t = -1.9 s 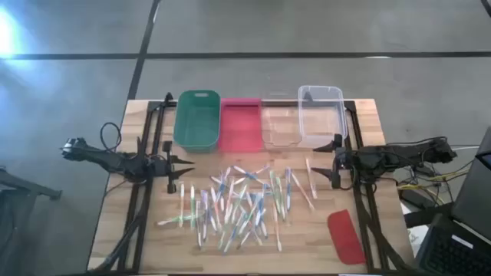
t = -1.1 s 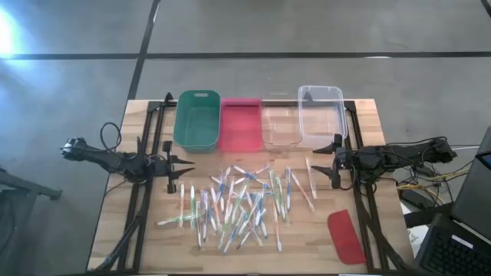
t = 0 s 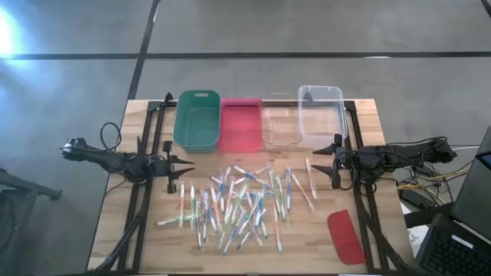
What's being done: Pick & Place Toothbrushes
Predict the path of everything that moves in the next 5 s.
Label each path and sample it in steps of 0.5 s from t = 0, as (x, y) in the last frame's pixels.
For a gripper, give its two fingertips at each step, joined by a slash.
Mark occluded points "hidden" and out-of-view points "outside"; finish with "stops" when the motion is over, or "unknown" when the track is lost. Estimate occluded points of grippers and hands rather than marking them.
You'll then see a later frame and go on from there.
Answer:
robot's right gripper: (311, 166)/(312, 154) (311, 167)/(312, 152) (311, 169)/(312, 151) (311, 168)/(312, 151) (311, 167)/(312, 152) (311, 166)/(312, 153) (316, 153)/(318, 140) (325, 147)/(325, 131) (303, 146)/(304, 132) (286, 151)/(291, 139) (312, 158)/(320, 152)

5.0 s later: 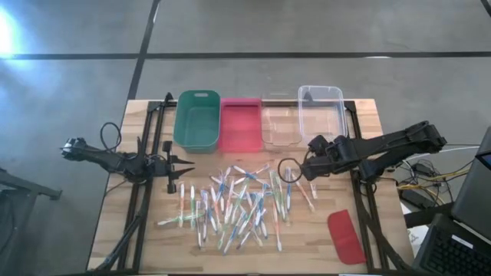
robot's right gripper: (312, 158)/(320, 152) (314, 164)/(323, 159) (306, 171)/(315, 165) (300, 173)/(309, 167) (302, 173)/(310, 167) (306, 175)/(316, 170) (306, 176)/(314, 172) (309, 175)/(313, 173) (310, 176)/(310, 175) (309, 176)/(310, 176) (305, 178)/(308, 176)

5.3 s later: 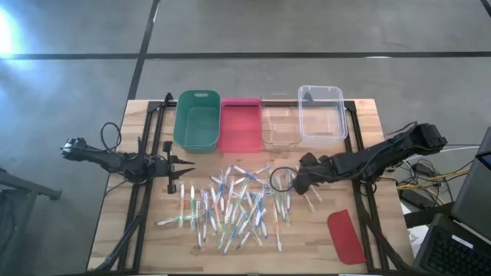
green and white toothbrush: (281, 198) (281, 198) (281, 198) (281, 198) (282, 198) (285, 197) (288, 197) (291, 195) (286, 189) (290, 169) (301, 146)
robot's right gripper: (297, 178)/(302, 174) (287, 177)/(292, 171) (282, 184)/(285, 179) (279, 190)/(282, 187) (277, 195)/(280, 191) (282, 192)/(285, 189) (283, 191)/(284, 190) (283, 190)/(283, 190) (278, 184)/(278, 184) (280, 159)/(280, 159) (292, 147)/(292, 147)

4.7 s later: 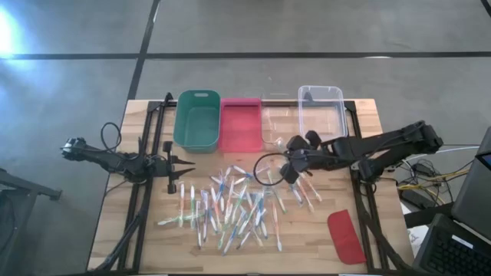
green and white toothbrush: (294, 159) (305, 137) (314, 110) (319, 94) (315, 96) (311, 98) (314, 109) (313, 121) stops
robot's right gripper: (285, 153)/(285, 153) (298, 136)/(298, 136) (308, 106)/(308, 106) (318, 91)/(318, 91) (317, 97)/(317, 97) (316, 104)/(316, 104) (318, 113)/(318, 113) (319, 112)/(319, 112) (321, 107)/(321, 107) (311, 115)/(311, 115) (297, 134)/(297, 134)

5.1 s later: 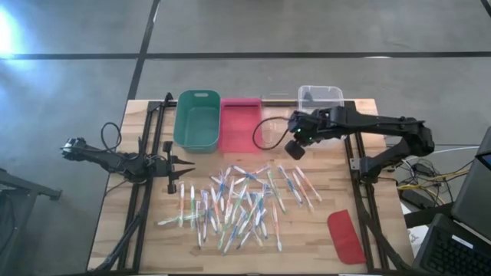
orange and white toothbrush: (308, 184) (308, 184) (308, 184) (308, 184) (309, 184) (310, 183) (311, 183) (311, 182) (308, 181) (305, 180) (291, 155)
robot's right gripper: (296, 137)/(296, 137) (294, 158)/(294, 158) (309, 174)/(309, 174) (312, 175)/(314, 173) (305, 180)/(311, 174) (306, 182)/(312, 176) (306, 183)/(311, 179) (309, 181)/(310, 180) (312, 180)/(312, 179) (301, 174)/(301, 174) (287, 150)/(287, 149)

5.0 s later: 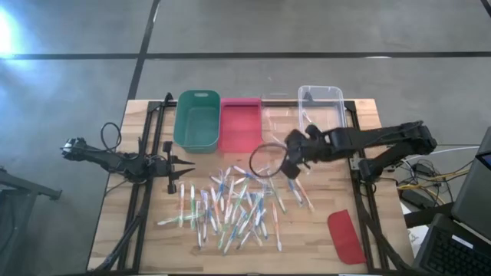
orange and white toothbrush: (291, 155) (288, 121) (290, 111) (287, 103) (283, 105) (280, 112) (279, 115) (280, 117) (280, 120) (280, 123) (279, 126)
robot's right gripper: (287, 150)/(287, 149) (288, 123)/(288, 123) (289, 113)/(290, 113) (287, 107)/(287, 106) (283, 108)/(283, 107) (278, 111)/(279, 110) (277, 114)/(277, 114) (277, 120)/(277, 119) (276, 120)/(277, 120) (275, 123)/(279, 120) (274, 118)/(280, 114)

